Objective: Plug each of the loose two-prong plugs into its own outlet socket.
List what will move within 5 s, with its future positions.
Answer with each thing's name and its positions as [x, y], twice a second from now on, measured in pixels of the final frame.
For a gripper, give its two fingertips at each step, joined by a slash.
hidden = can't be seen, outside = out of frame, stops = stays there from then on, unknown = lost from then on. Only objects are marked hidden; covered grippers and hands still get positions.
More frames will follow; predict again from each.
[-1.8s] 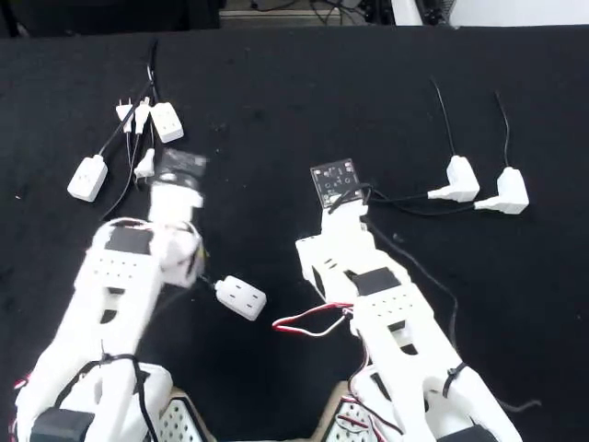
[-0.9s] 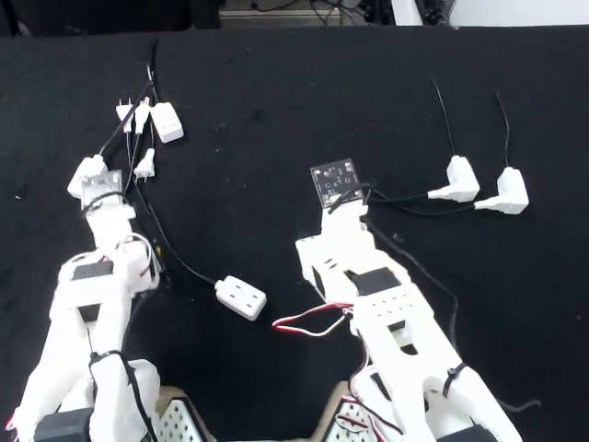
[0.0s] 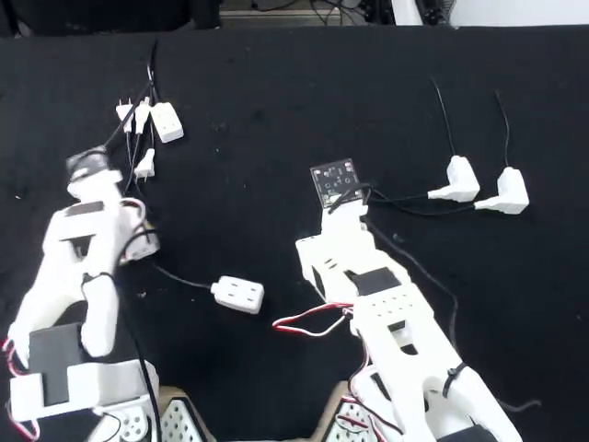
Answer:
white two-prong plug with black cord: [125, 116] [125, 116] [125, 116] hidden hidden hidden [104, 135] [164, 136] [201, 161] [228, 193] [238, 205]
white two-prong plug with black cord: [142, 115] [142, 115] [142, 115] [142, 115] [143, 119] [147, 136] [149, 144] hidden hidden [158, 146] [158, 146]
left gripper: [145, 241]/[136, 244] [107, 252]/[90, 260] [103, 201]/[77, 210] [152, 179]/[127, 180] [139, 176]/[127, 176] [131, 184]/[125, 184] [115, 167]/[107, 167] [155, 179]/[146, 176] [181, 210]/[168, 201] [200, 244]/[184, 230] [191, 255]/[166, 243]
right gripper: [326, 238]/[337, 235] [326, 238]/[337, 235] [326, 238]/[337, 235] [326, 238]/[337, 235] [326, 238]/[337, 235] [326, 238]/[337, 235] [326, 238]/[337, 235] [326, 238]/[337, 235] [334, 236]/[345, 233] [344, 233]/[355, 232] [334, 227]/[347, 225]

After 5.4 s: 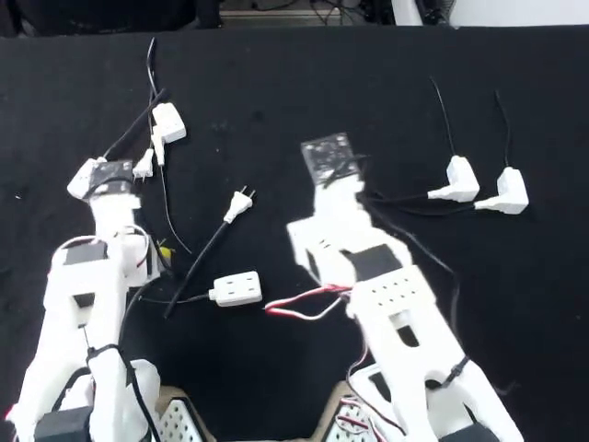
white outlet socket with black cord: [237, 289] [237, 289] [237, 289] [237, 289] [237, 289] [237, 289] [237, 289] [249, 291] [259, 289] stops
left gripper: [168, 250]/[134, 245] [144, 243]/[112, 249] stops
right gripper: [315, 221]/[331, 217] [258, 210]/[280, 208] [232, 212]/[256, 212] [229, 215]/[250, 212] [222, 211]/[244, 207] [219, 206]/[242, 205] [216, 204]/[232, 202] [224, 185]/[236, 182] [275, 144]/[286, 140] [321, 152]/[331, 145] [325, 149]/[346, 149]

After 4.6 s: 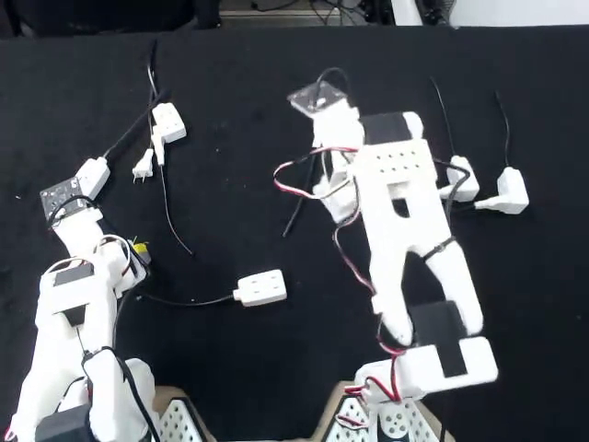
white two-prong plug with black cord: hidden hidden hidden hidden [342, 139] [342, 139] [342, 139] hidden [344, 206] stops
right gripper: [329, 157]/[339, 149] [324, 147]/[348, 149] [309, 173]/[331, 171] [325, 185]/[344, 179] [313, 213]/[334, 207] [303, 230]/[321, 225] [323, 228]/[332, 224] [357, 257]/[365, 251] [365, 291]/[375, 280] [364, 256]/[380, 242] [350, 214]/[371, 204]

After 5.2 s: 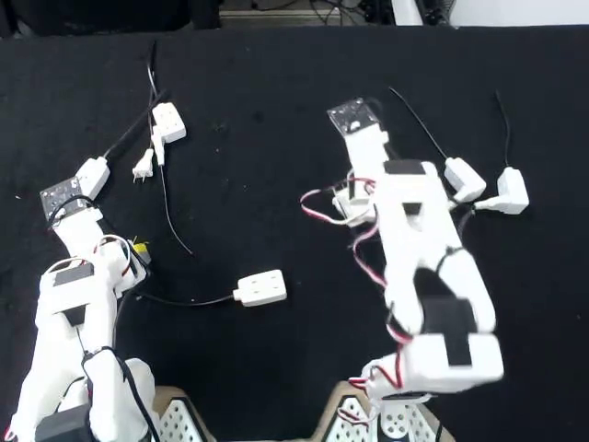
right gripper: [344, 201]/[366, 192] [335, 201]/[353, 192] [323, 224]/[338, 215] [310, 247]/[323, 239] [307, 255]/[318, 248] [310, 253]/[321, 246] [309, 256]/[320, 248] [306, 253]/[319, 246] [296, 256]/[309, 247] [293, 256]/[306, 247] [292, 266]/[304, 257]

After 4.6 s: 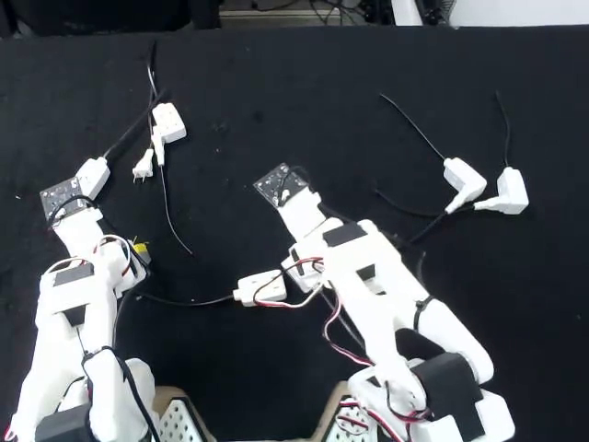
right gripper: [293, 256]/[306, 247] [292, 269]/[303, 260] [295, 272]/[306, 264] [305, 262]/[317, 254] [315, 252]/[327, 244] [317, 258]/[331, 249] [318, 267]/[333, 258] [316, 264]/[330, 256] [314, 261]/[326, 254] [314, 255]/[325, 248] [272, 262]/[282, 252]

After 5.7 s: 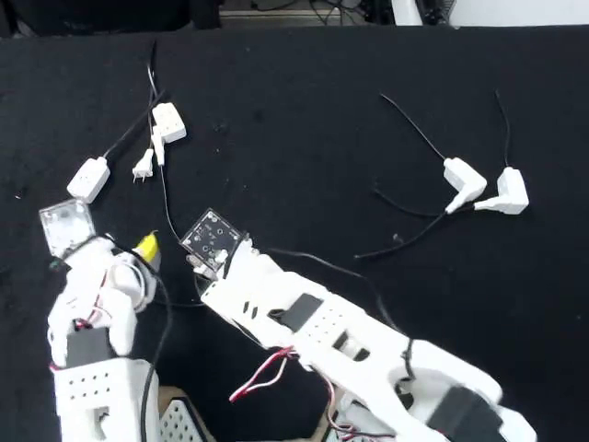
white two-prong plug with black cord: [202, 267] [191, 279] hidden [208, 288] [210, 288] [211, 286] [213, 285] [216, 283] [232, 267] [261, 245] hidden
left gripper: [154, 233]/[107, 238] [185, 232]/[140, 238] [198, 238]/[153, 239] [197, 237]/[150, 237] [196, 237]/[149, 236] [196, 235]/[149, 234] [197, 235]/[150, 235] [196, 236]/[149, 236] [187, 239]/[140, 240] [172, 236]/[125, 242] [172, 236]/[125, 242]
right gripper: [199, 274]/[208, 262] [190, 286]/[199, 274] [195, 291]/[203, 278] [203, 296]/[211, 283] [203, 296]/[212, 283] [204, 294]/[212, 280] [205, 294]/[214, 280] [208, 291]/[217, 277] [223, 275]/[234, 262] [254, 250]/[267, 237] [271, 236]/[282, 227]

